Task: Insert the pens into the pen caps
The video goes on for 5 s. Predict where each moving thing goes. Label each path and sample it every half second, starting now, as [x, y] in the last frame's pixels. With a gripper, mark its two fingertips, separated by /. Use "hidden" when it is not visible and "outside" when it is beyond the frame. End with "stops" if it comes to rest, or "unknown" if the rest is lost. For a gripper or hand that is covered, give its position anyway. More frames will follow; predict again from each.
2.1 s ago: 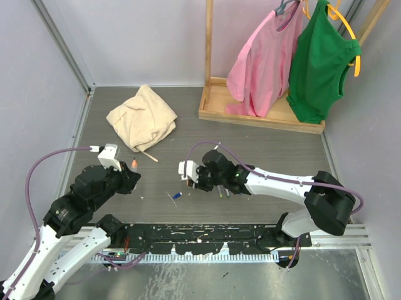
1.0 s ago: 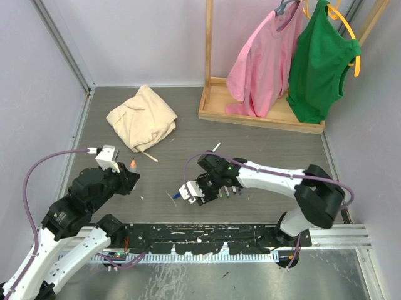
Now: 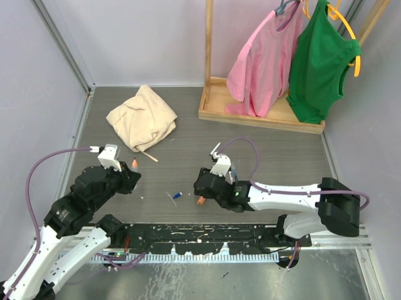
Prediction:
orange highlighter with translucent grey barrel: [135, 173] [135, 173] [135, 173] [135, 173] [135, 173] [142, 173] [151, 173] [150, 173] [145, 173] [142, 174] [141, 174]
orange pen cap: [201, 200] [201, 200] [201, 200] [200, 200] [199, 199] [197, 190] [194, 179] [200, 182] hidden hidden hidden
robot's left gripper: [136, 173]/[139, 174] [136, 173]/[139, 174] [136, 174]/[139, 174] [136, 174]/[139, 174] [136, 174]/[139, 174] [146, 174]/[149, 175] [157, 172]/[159, 173] [153, 173]/[155, 174] [147, 173]/[150, 174] [144, 174]/[147, 175] [144, 174]/[146, 175]
robot's right gripper: [195, 184]/[206, 185] [198, 187]/[209, 191] [198, 192]/[209, 196] [200, 195]/[209, 199] [199, 195]/[204, 198] [194, 181]/[200, 182] [190, 174]/[195, 171] [199, 188]/[203, 186] [201, 183]/[206, 181] [200, 186]/[205, 182] [194, 187]/[203, 182]

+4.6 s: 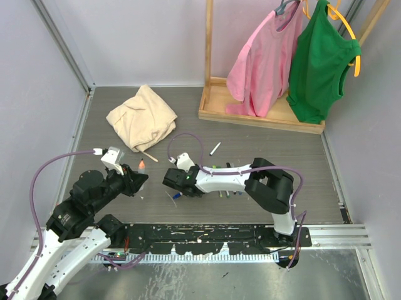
orange highlighter with translucent grey barrel: [142, 174] [141, 174] [141, 174] [141, 174] [141, 174] [141, 174] [146, 171] [160, 165] [182, 169] [185, 166] [185, 165]
orange pen cap: hidden hidden hidden [202, 187] [203, 187] [203, 187] [206, 173] [212, 148] [205, 145] [199, 144] [193, 143]
robot's left gripper: [144, 174]/[147, 175] [143, 174]/[146, 175] [143, 174]/[146, 175] [143, 174]/[146, 175] [143, 174]/[145, 175] [143, 174]/[145, 175] [146, 173]/[148, 174] [162, 162]/[164, 163] [185, 169]/[188, 170] [188, 164]/[191, 166] [187, 164]/[190, 166]
robot's right gripper: [199, 186]/[205, 182] [191, 185]/[200, 180] [195, 182]/[206, 176] [194, 186]/[204, 180] [197, 188]/[204, 183] [199, 187]/[204, 184] [198, 170]/[203, 167] [211, 146]/[217, 146] [202, 143]/[206, 144] [198, 141]/[202, 142] [190, 139]/[195, 140]

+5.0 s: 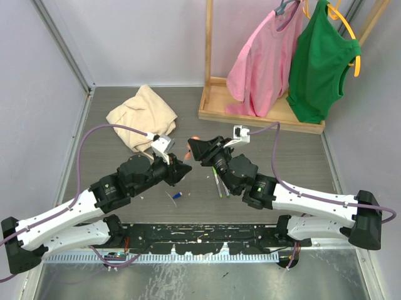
orange highlighter with translucent grey barrel: [185, 165] [184, 165] [184, 165] [182, 165] [181, 164] [177, 155] [176, 153] [174, 150] [176, 151] [188, 157] [202, 175]
orange pen cap: [192, 142] [191, 145] [189, 147] [187, 151] [186, 150] [182, 141] [181, 139] [180, 135] [180, 134] [189, 139] hidden
robot's left gripper: [187, 164]/[190, 166] [186, 164]/[189, 166] [186, 164]/[188, 166] [185, 164]/[187, 166] [183, 163]/[186, 164] [180, 155]/[183, 157] [178, 150]/[181, 152] [177, 149]/[180, 151] [177, 141]/[182, 145] [176, 150]/[184, 158] [150, 153]/[161, 156]
robot's right gripper: [190, 139]/[195, 140] [188, 143]/[193, 143] [186, 146]/[192, 146] [184, 149]/[189, 149] [182, 150]/[187, 150] [177, 144]/[183, 143] [175, 141]/[181, 141] [174, 141]/[180, 141] [170, 131]/[176, 130] [184, 139]/[191, 138] [197, 161]/[203, 159]

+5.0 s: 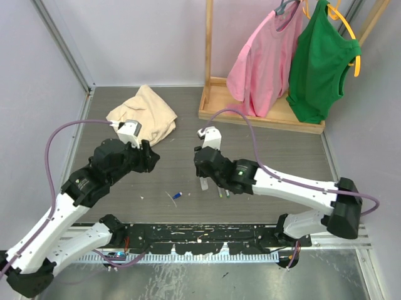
orange highlighter with translucent grey barrel: [203, 177] [207, 184] [209, 187] stops
robot's left gripper: [147, 154]/[158, 156] [139, 166]/[151, 168] [139, 169]/[150, 171] [139, 169]/[150, 171] [140, 169]/[151, 172] [140, 170]/[151, 172] [139, 170]/[150, 172] [139, 170]/[150, 172] [138, 170]/[150, 172] [138, 170]/[150, 172] [145, 170]/[156, 172]
robot's right gripper: [197, 163]/[203, 161] [200, 175]/[206, 173] [205, 178]/[211, 176] [204, 178]/[211, 176] [199, 167]/[209, 165] [195, 167]/[204, 162] [211, 146]/[223, 146] [212, 146]/[223, 148] [214, 146]/[222, 147] [216, 146]/[217, 146] [209, 140]/[210, 140]

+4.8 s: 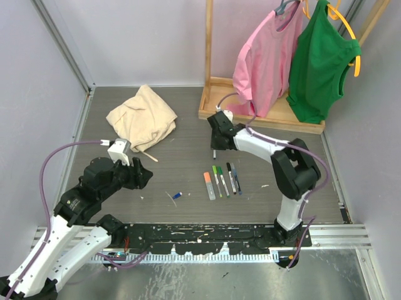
thin white pen: [214, 150] [198, 153] [185, 154] [172, 154] [162, 154] [152, 155] stops
robot's left gripper: [140, 170]/[152, 172] [152, 163]/[163, 165] [160, 162]/[169, 165] [163, 160]/[171, 163] [166, 160]/[171, 162] [166, 160]/[169, 161] [152, 163]/[157, 164] [133, 169]/[140, 170] [129, 171]/[136, 172] stops
robot's right gripper: [215, 147]/[215, 147] [199, 142]/[199, 141] [185, 149]/[185, 149] [172, 148]/[172, 148] [165, 155]/[165, 155] [173, 155]/[173, 154] [171, 157]/[175, 157] [158, 164]/[163, 161] [155, 159]/[160, 156] [152, 159]/[156, 156] [154, 158]/[156, 156]

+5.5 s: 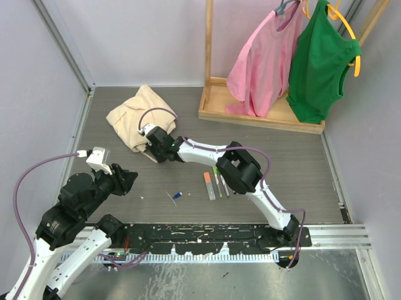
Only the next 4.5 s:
thin white pen: hidden hidden [177, 150] [178, 148] [178, 146] [178, 145] [175, 148] [170, 153] [150, 164] [135, 173]
robot's left gripper: [130, 171]/[136, 172] [128, 170]/[137, 172] [141, 157]/[149, 157] [165, 145]/[173, 145] [176, 144]/[182, 144] [180, 143]/[182, 143] [180, 144]/[181, 144] [171, 151]/[171, 151] [149, 162]/[150, 162] [136, 171]/[137, 172]
robot's right gripper: [158, 157]/[160, 156] [172, 162]/[173, 161] [178, 154]/[179, 154] [184, 151]/[184, 150] [179, 151]/[180, 150] [179, 150]/[180, 149] [179, 149]/[180, 149] [182, 158]/[186, 155] [187, 172]/[194, 171] [177, 180]/[186, 183]

